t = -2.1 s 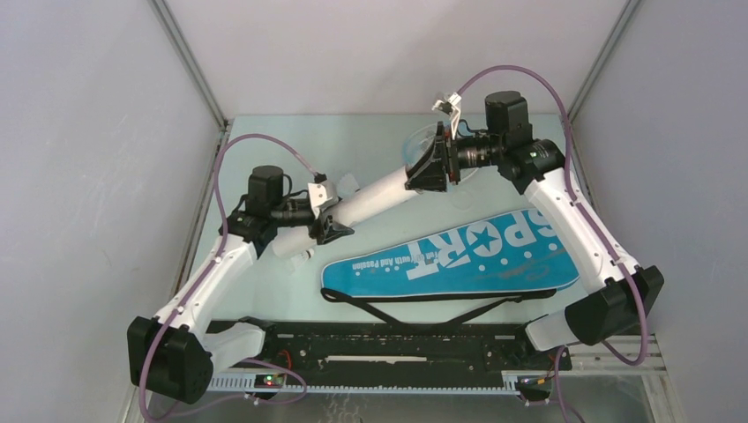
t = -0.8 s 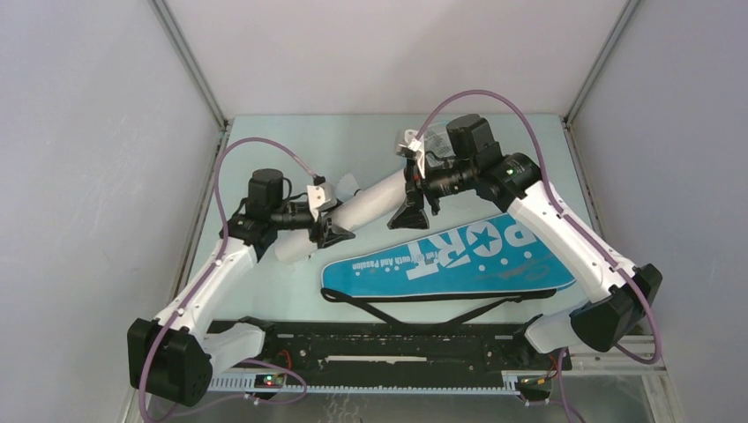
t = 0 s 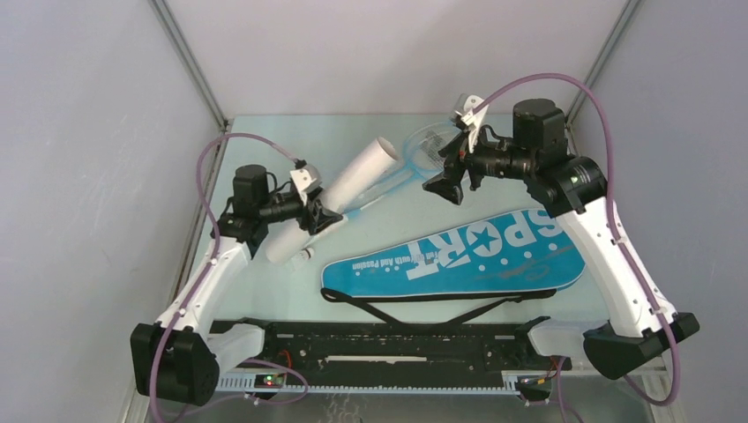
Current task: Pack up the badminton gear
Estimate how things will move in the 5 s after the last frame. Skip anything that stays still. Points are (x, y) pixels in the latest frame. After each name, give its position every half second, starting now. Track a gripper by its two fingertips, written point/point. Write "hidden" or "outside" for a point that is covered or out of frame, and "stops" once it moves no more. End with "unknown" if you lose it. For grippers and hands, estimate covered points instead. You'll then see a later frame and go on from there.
white shuttlecock tube: (331, 200) (280, 180) (236, 170) (225, 171) (223, 170) (226, 169) (237, 168) (264, 171) (301, 183) (338, 195) (349, 202)
white shuttlecock: (299, 257) (299, 257) (299, 257) hidden hidden hidden hidden hidden hidden (421, 152) hidden
robot's left gripper: (331, 196)/(342, 215) (271, 164)/(292, 172) (226, 168)/(250, 169) (213, 168)/(239, 168) (215, 168)/(240, 168) (219, 167)/(244, 167) (227, 165)/(251, 167) (270, 163)/(290, 175) (330, 188)/(339, 210) (349, 195)/(355, 218) (352, 196)/(358, 219)
robot's right gripper: (423, 185)/(437, 155) (366, 223)/(380, 198) (298, 251)/(314, 227) (279, 265)/(291, 247) (286, 268)/(295, 252) (299, 255)/(300, 254) (312, 233)/(312, 233) (386, 168)/(386, 168) (442, 132)/(442, 132) (428, 140)/(428, 140) (408, 153)/(409, 153)

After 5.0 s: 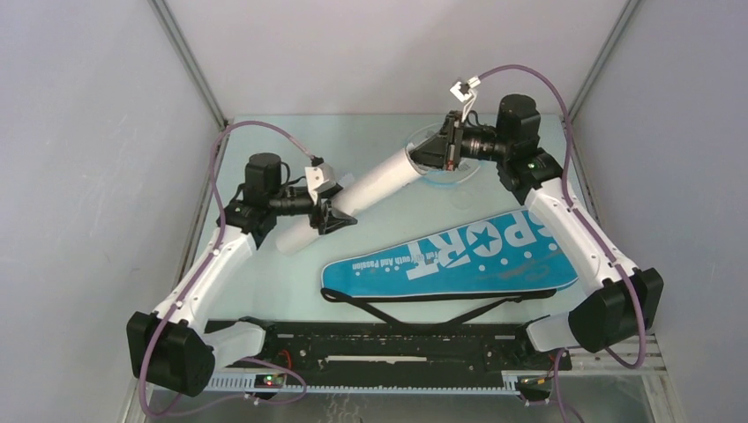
white shuttlecock tube: (349, 202) (349, 206) (349, 213) (348, 216) (347, 218) (347, 219) (346, 219) (343, 215) (323, 192) (300, 172) (269, 166)
robot's left gripper: (352, 197)/(358, 220) (352, 201)/(357, 224) (353, 207)/(355, 232) (351, 209)/(353, 235) (352, 212)/(353, 237) (352, 212)/(353, 237) (351, 211)/(353, 237) (350, 211)/(351, 237) (341, 194)/(348, 218) (295, 165)/(314, 177) (264, 162)/(287, 168)
robot's right gripper: (406, 157)/(407, 155) (406, 165)/(416, 150) (412, 181)/(421, 162) (413, 193)/(420, 173) (399, 211)/(406, 191) (414, 201)/(422, 180) (401, 209)/(409, 188) (409, 203)/(418, 182) (436, 180)/(451, 156) (409, 169)/(428, 152) (355, 178)/(373, 163)

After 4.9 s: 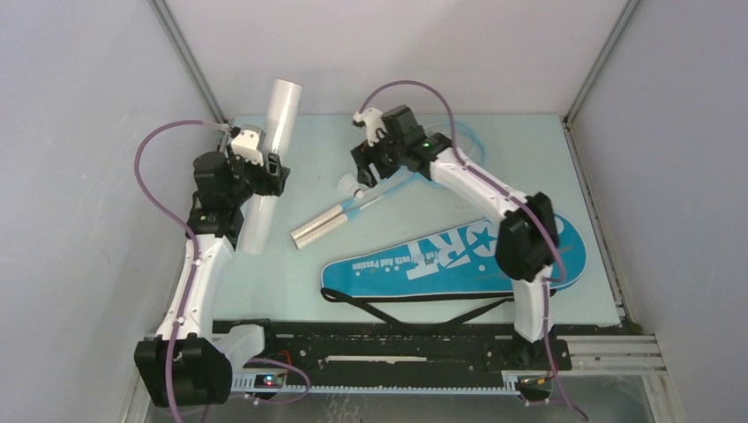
white shuttlecock tube: (269, 166) (267, 165) (267, 165) (267, 165) (267, 165) (271, 164) (282, 164) (289, 165) (292, 167) (288, 166) (283, 165)
white shuttlecock: (349, 186) (349, 186) (349, 186) (349, 186) (361, 180) (403, 189) (415, 205) (405, 217) (394, 228) (391, 230) (397, 226)
robot's left gripper: (265, 162)/(288, 169) (261, 160)/(285, 166) (261, 160)/(284, 166) (261, 160)/(285, 166) (262, 160)/(285, 166) (266, 160)/(289, 167) (279, 160)/(300, 170) (287, 161)/(306, 174) (289, 161)/(308, 176) (285, 162)/(305, 175) (280, 161)/(301, 173)
robot's right gripper: (360, 180)/(378, 164) (350, 187)/(366, 173) (350, 197)/(362, 184) (355, 196)/(363, 188) (367, 191)/(372, 187) (417, 188)/(423, 185) (421, 221)/(428, 219) (412, 223)/(421, 220) (408, 229)/(418, 226) (393, 232)/(408, 217) (382, 224)/(388, 203)

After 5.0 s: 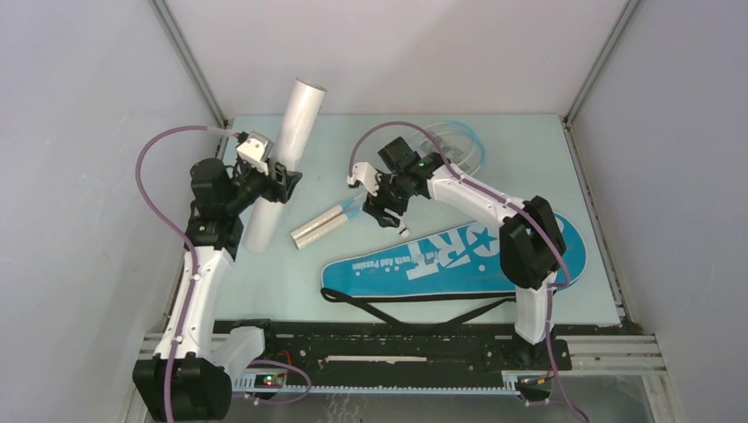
white shuttlecock tube: (283, 165) (281, 165) (280, 165) (285, 167) (303, 177) (321, 189) (332, 197) (340, 207) (348, 212) (354, 211) (355, 209)
white shuttlecock: (397, 226) (399, 224) (403, 228) (410, 207) (424, 200) (433, 191) (442, 183) (448, 171) (440, 164) (427, 169) hidden
robot's left gripper: (279, 161)/(300, 172) (276, 161)/(298, 172) (277, 161)/(298, 172) (281, 163)/(302, 174) (301, 173)/(318, 186) (324, 185)/(337, 202) (334, 192)/(344, 211) (342, 203)/(348, 225) (351, 208)/(356, 231) (358, 205)/(363, 228) (359, 203)/(364, 227)
robot's right gripper: (382, 224)/(387, 203) (387, 221)/(389, 201) (399, 226)/(398, 216) (406, 209)/(406, 209) (419, 197)/(419, 197) (431, 193)/(431, 193) (441, 183)/(441, 183) (450, 171)/(450, 171) (444, 159)/(444, 159) (430, 167)/(430, 167) (418, 180)/(418, 180)

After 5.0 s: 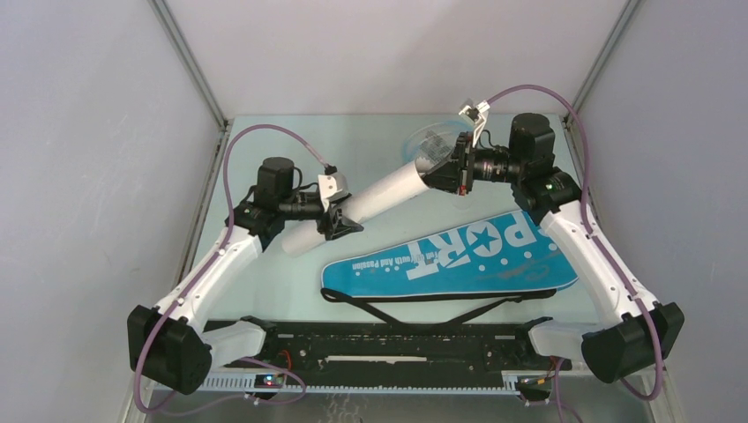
white shuttlecock tube: (355, 209) (355, 209) (355, 209) (355, 211) (354, 214) (356, 216) (353, 218) (348, 225) stops
robot's left gripper: (359, 203)/(364, 227) (359, 202)/(364, 226) (358, 204)/(363, 228) (359, 206)/(363, 230) (359, 210)/(363, 234) (359, 210)/(362, 234) (356, 211)/(360, 236) (351, 217)/(354, 242) stops
robot's right gripper: (418, 180)/(419, 179) (425, 182)/(430, 172) (426, 196)/(432, 177) (410, 218)/(414, 197) (401, 224)/(405, 201) (421, 219)/(429, 186) (452, 199)/(469, 170) (460, 189)/(476, 177) (453, 202)/(466, 193) (449, 207)/(458, 198) (451, 206)/(456, 201)

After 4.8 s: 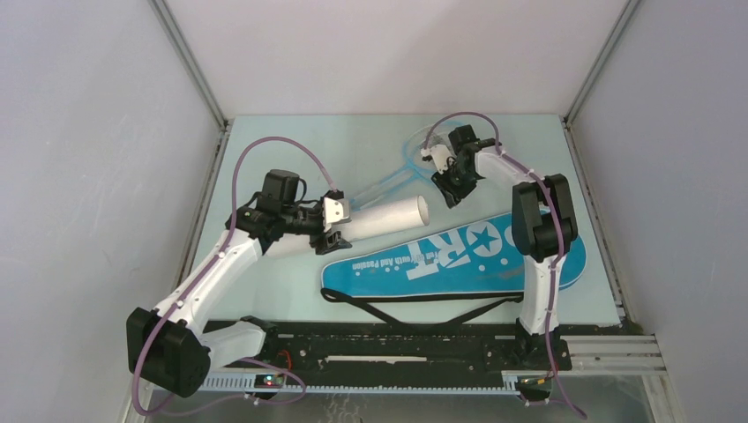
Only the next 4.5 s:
clear plastic tube lid: (462, 199) (462, 199) (460, 199) (457, 193) (453, 180) (451, 178) (443, 190) (437, 195) (433, 195) (431, 195)
robot's right gripper: (449, 206)/(456, 199) (453, 207)/(456, 204) (455, 207)/(457, 206) (456, 206)/(456, 206) (449, 184)/(449, 184) (452, 168)/(452, 168) (447, 185)/(447, 185) (437, 197)/(437, 197) (436, 197)/(436, 197) (431, 196)/(431, 196)

